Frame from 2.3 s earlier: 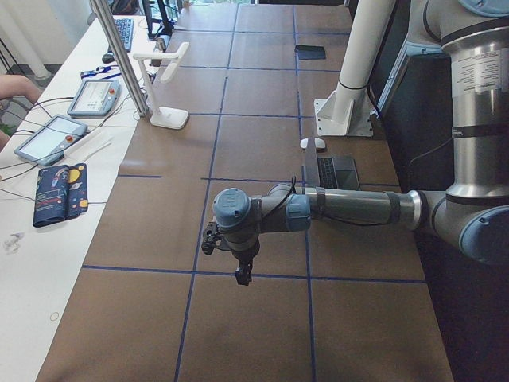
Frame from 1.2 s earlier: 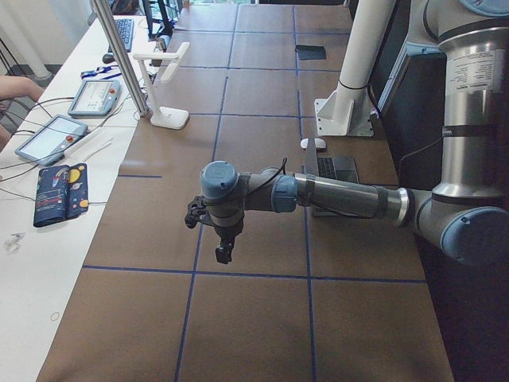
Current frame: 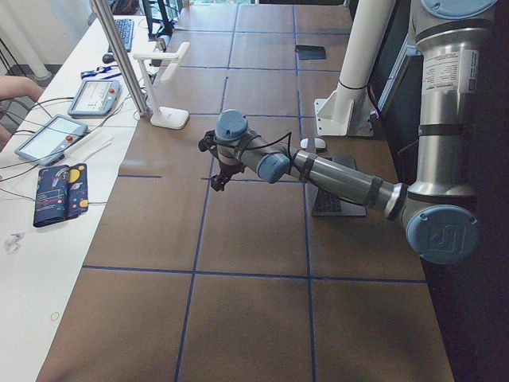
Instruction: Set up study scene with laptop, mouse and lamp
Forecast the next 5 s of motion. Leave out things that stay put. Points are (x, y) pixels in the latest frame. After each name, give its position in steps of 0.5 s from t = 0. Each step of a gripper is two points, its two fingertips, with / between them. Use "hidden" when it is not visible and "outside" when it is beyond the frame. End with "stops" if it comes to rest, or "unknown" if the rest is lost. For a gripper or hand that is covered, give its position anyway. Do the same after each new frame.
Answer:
grey laptop: (331, 183) (331, 183) (331, 183) (331, 183) (331, 183) (331, 183) (331, 183) (328, 184) (310, 180) (284, 173) (256, 160)
robot's left gripper: (221, 191)/(240, 174) (252, 149)/(273, 137) (290, 128)/(312, 119) (302, 136)/(324, 129) (305, 144)/(327, 138) (307, 150)/(328, 144) (308, 150)/(321, 147) (306, 152)/(307, 152) (292, 151)/(293, 151) (270, 136)/(272, 136) (239, 120)/(240, 120)

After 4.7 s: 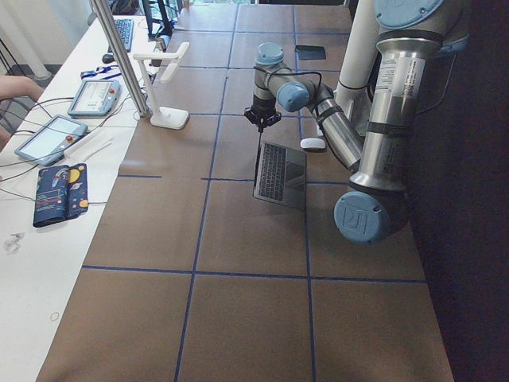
grey laptop: (276, 171) (247, 154) (235, 147) (223, 140) (211, 132) stops
robot's left gripper: (260, 131)/(261, 131) (231, 115)/(232, 115) (211, 103)/(212, 103) (198, 96)/(200, 96) (194, 94)/(198, 95) (191, 89)/(201, 91) (205, 97)/(217, 97) (218, 129)/(236, 121) (220, 182)/(237, 165) (237, 226)/(246, 202) (244, 247)/(251, 221)
robot's right gripper: (272, 3)/outside (272, 3)/outside (271, 3)/outside (272, 3)/outside (272, 3)/outside (272, 3)/outside (272, 3)/outside (270, 4)/outside (266, 9)/(263, 3) (268, 17)/(268, 11) (283, 21)/(283, 17)

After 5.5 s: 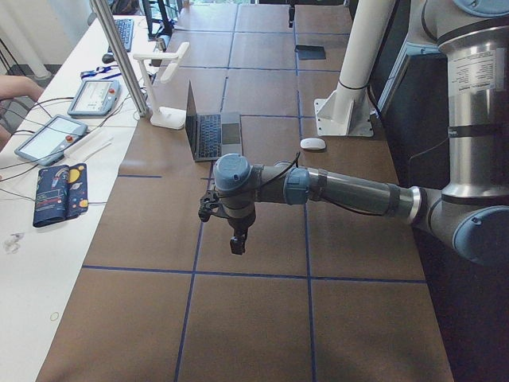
black mouse pad: (310, 53) (310, 53) (310, 53) (310, 53) (311, 53) (308, 55) (299, 59) (289, 62) (269, 73) (244, 86) (227, 96)
robot's right gripper: (291, 28)/(291, 23) (296, 34)/(295, 29) (299, 40)/(298, 35) (302, 47)/(301, 42) (303, 50)/(302, 47) (302, 50)/(302, 49) (299, 50)/(299, 50) (282, 55)/(282, 55) (262, 65)/(262, 65) (232, 82)/(232, 82) (215, 89)/(215, 89)

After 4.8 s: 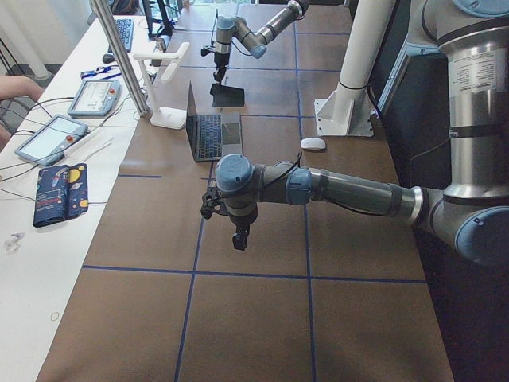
robot's left gripper: (244, 245)/(251, 218) (244, 245)/(251, 219) (240, 238)/(248, 212) (234, 214)/(246, 192) (250, 180)/(258, 160) (265, 164)/(268, 146) (289, 155)/(289, 139) (306, 150)/(305, 135) (310, 150)/(309, 136) stops
robot's right gripper: (219, 88)/(219, 88) (212, 90)/(212, 90) (210, 87)/(212, 84) (213, 67)/(214, 59) (228, 37)/(225, 28) (254, 10)/(249, 2) (265, 2)/outside stops

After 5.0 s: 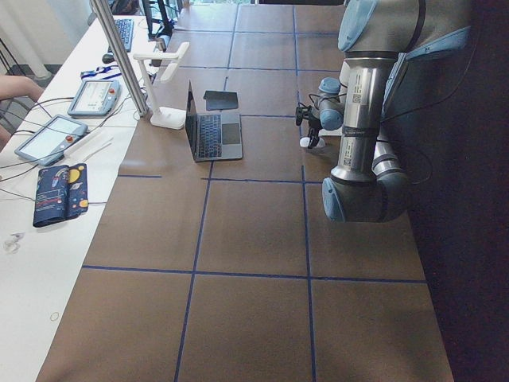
white computer mouse: (312, 142) (290, 125) (268, 107) (247, 90) (230, 91) (219, 92) stops
robot's left gripper: (310, 148)/(309, 139) (299, 134)/(299, 125) (274, 112)/(273, 103) (245, 96)/(244, 88) (222, 93)/(222, 85) (217, 97)/(217, 88) (216, 94)/(216, 81) (222, 89)/(222, 75) (236, 99)/(237, 85) (250, 128)/(255, 114) (241, 173)/(251, 156)

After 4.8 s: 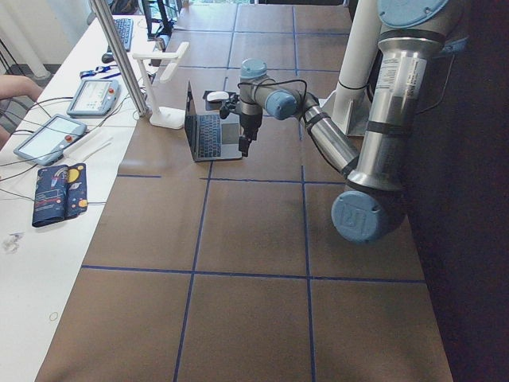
robot's left gripper: (246, 156)/(254, 141) (236, 214)/(247, 192) (246, 262)/(254, 235) (259, 278)/(260, 248) (261, 281)/(261, 251) (262, 282)/(262, 252) (272, 287)/(270, 256) stops

